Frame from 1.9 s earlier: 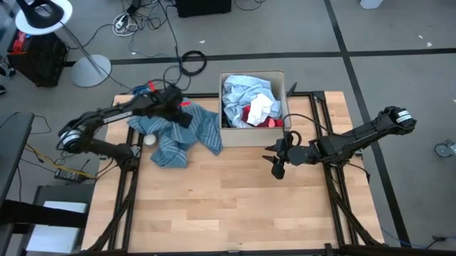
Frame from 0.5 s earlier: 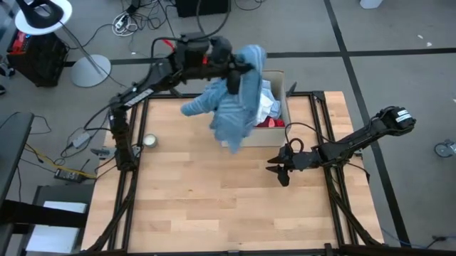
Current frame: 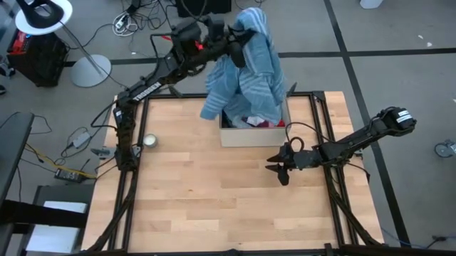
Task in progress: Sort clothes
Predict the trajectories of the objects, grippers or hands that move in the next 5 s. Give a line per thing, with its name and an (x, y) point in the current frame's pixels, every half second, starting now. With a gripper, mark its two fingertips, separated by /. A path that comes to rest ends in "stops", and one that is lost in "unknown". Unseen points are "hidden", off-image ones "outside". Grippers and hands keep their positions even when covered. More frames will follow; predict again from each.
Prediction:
blue striped garment: (247, 75) (245, 95) (247, 100) (247, 101) (247, 101) (247, 101) (247, 101) (249, 101) (252, 101) stops
robot's left gripper: (255, 29)/(255, 29) (244, 70)/(245, 70) (252, 99)/(252, 99) (251, 106)/(254, 110) (244, 98)/(247, 104) (224, 90)/(228, 96) (213, 88)/(218, 93) (226, 88)/(226, 88) (249, 89)/(249, 89) (252, 102)/(252, 102) (250, 110)/(252, 112)

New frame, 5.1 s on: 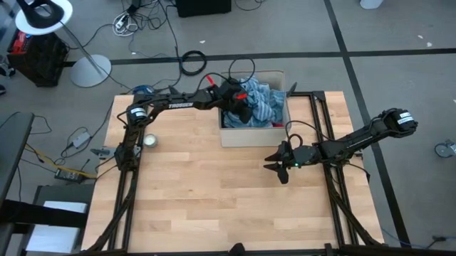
robot's left gripper: (251, 110)/(253, 113) (250, 111)/(252, 113) (239, 107)/(241, 111) (232, 110)/(233, 114) (210, 132)/(210, 137) (202, 146)/(202, 150) (194, 152)/(194, 157) (189, 150)/(188, 155) (180, 145)/(180, 150) (179, 148)/(178, 154) (179, 148)/(178, 154)

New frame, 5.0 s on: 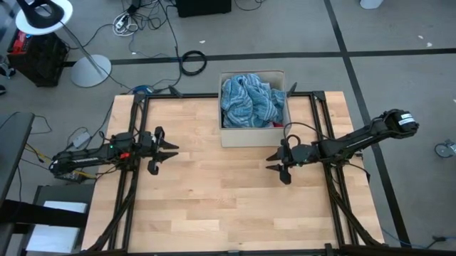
robot's right gripper: (266, 167)/(266, 161) (273, 165)/(273, 158) (276, 154)/(276, 147) (279, 152)/(279, 145) (280, 145)/(281, 139) stops

